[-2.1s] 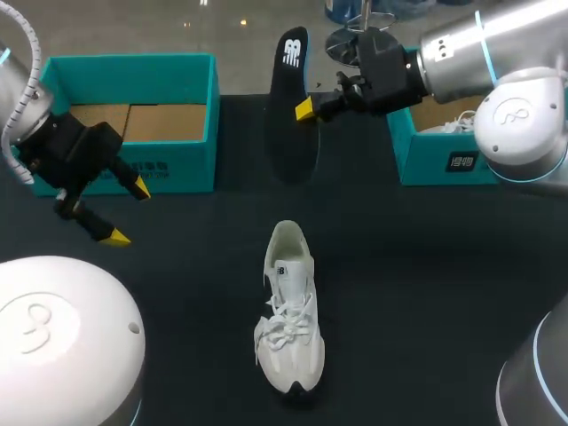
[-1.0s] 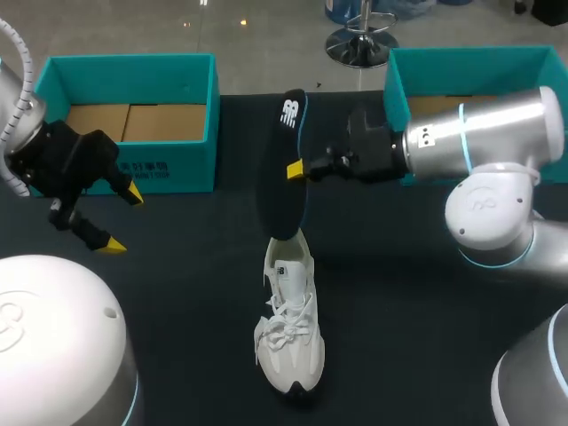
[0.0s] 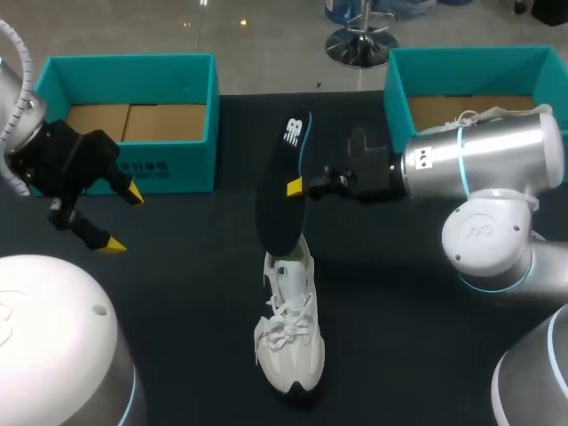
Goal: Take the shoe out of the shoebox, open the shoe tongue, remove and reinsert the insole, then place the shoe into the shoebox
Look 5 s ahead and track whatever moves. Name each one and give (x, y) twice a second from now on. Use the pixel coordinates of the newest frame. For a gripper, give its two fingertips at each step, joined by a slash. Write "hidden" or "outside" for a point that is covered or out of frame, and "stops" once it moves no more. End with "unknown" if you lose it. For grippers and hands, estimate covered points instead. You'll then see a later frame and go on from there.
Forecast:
black insole: (283, 184) (286, 184) (289, 183) (293, 181) (296, 180) (292, 201) (289, 231) (290, 248) (291, 248) (292, 248) (289, 266)
robot's right gripper: (287, 191)/(288, 192) (290, 189)/(291, 190) (290, 201)/(291, 201) (296, 204)/(297, 204) (301, 194)/(302, 194) (296, 216)/(297, 216) (294, 249)/(295, 248) (292, 263)/(295, 263) (290, 232)/(306, 232) (297, 230)/(299, 231) (290, 256)/(291, 256)

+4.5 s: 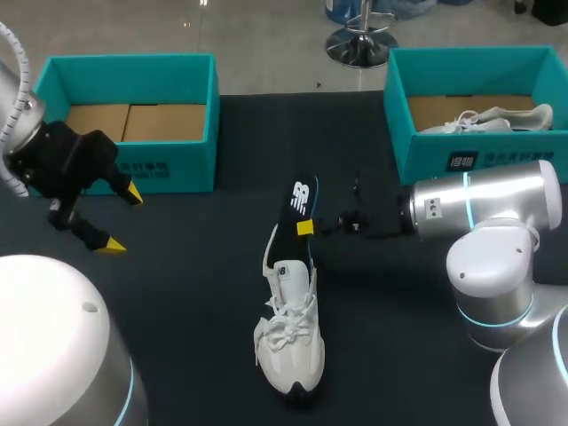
black insole: (292, 248) (289, 266) (288, 276) (288, 276) (287, 293) (288, 302) (288, 302) (288, 306) (288, 319) (288, 312) (288, 312)
robot's right gripper: (297, 230)/(299, 231) (290, 256)/(291, 256) (285, 255)/(292, 255) (291, 234)/(295, 234) (290, 256)/(291, 256) (286, 261)/(294, 263) (284, 245)/(295, 246) (291, 254)/(291, 254) (288, 273)/(289, 273) (280, 250)/(294, 251) (280, 224)/(309, 227)

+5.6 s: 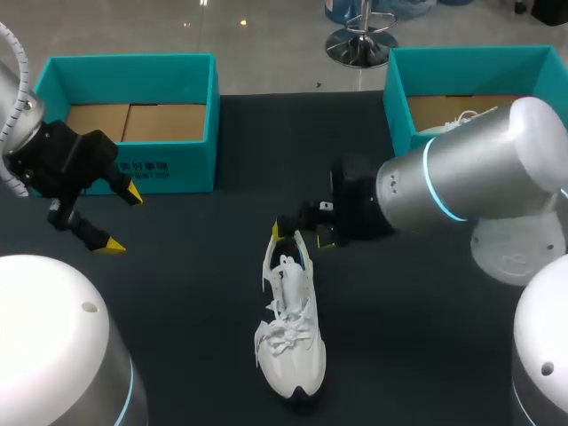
robot's right gripper: (274, 237)/(315, 242) (269, 241)/(318, 244) (288, 250)/(304, 248) (287, 258)/(287, 258) (285, 277)/(285, 277) (285, 280)/(285, 280) (291, 261)/(291, 261) (293, 269)/(293, 269) (278, 275)/(287, 274) (266, 283)/(302, 279) (260, 273)/(307, 266)

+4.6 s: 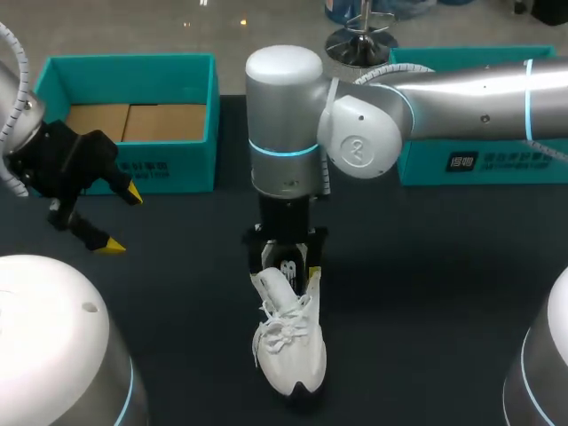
robot's right gripper: (263, 284)/(304, 279) (261, 266)/(309, 258) (273, 261)/(293, 258) (284, 288)/(285, 288) (277, 281)/(277, 281) (277, 256)/(277, 256) (272, 252)/(283, 239) (282, 264)/(300, 227) (282, 248)/(288, 208) (277, 257)/(282, 218) (278, 261)/(284, 224)

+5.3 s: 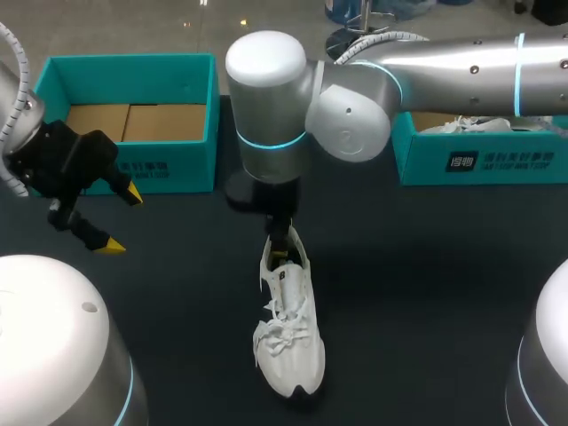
white sneaker: (288, 312) (278, 315) (303, 254) (332, 203) (365, 166) (398, 130) (472, 82) (487, 71) (521, 55) (542, 40) (531, 36)
black insole: (288, 319) (280, 323) (305, 263) (334, 212) (366, 175) (399, 139) (474, 91) (489, 81) (521, 64) (543, 52) hidden
robot's right gripper: (282, 254)/(285, 231) (285, 244)/(286, 241) (306, 190)/(307, 186) (313, 114)/(314, 110) (307, 113)/(308, 109) (383, 60)/(384, 56) (487, 7)/(487, 3) (493, 3)/outside outside outside outside

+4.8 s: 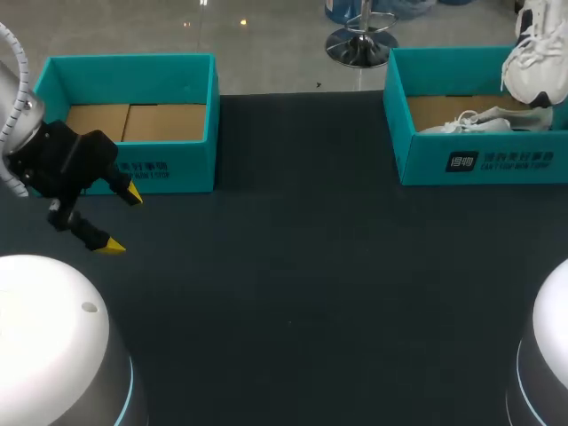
white sneaker: (541, 34) (518, 40) (495, 46) (487, 51) (490, 55) (490, 60) (490, 61) (485, 75) (482, 90) (482, 99) (482, 101)
robot's right gripper: outside (545, 0)/outside (546, 4)/(550, 2) (554, 21)/(558, 20) (557, 29)/(561, 28) (556, 37)/(560, 36) (557, 37)/(561, 36) (548, 56)/(552, 56) (545, 75)/(549, 75) (535, 83)/(548, 81) (514, 57)/(556, 54)

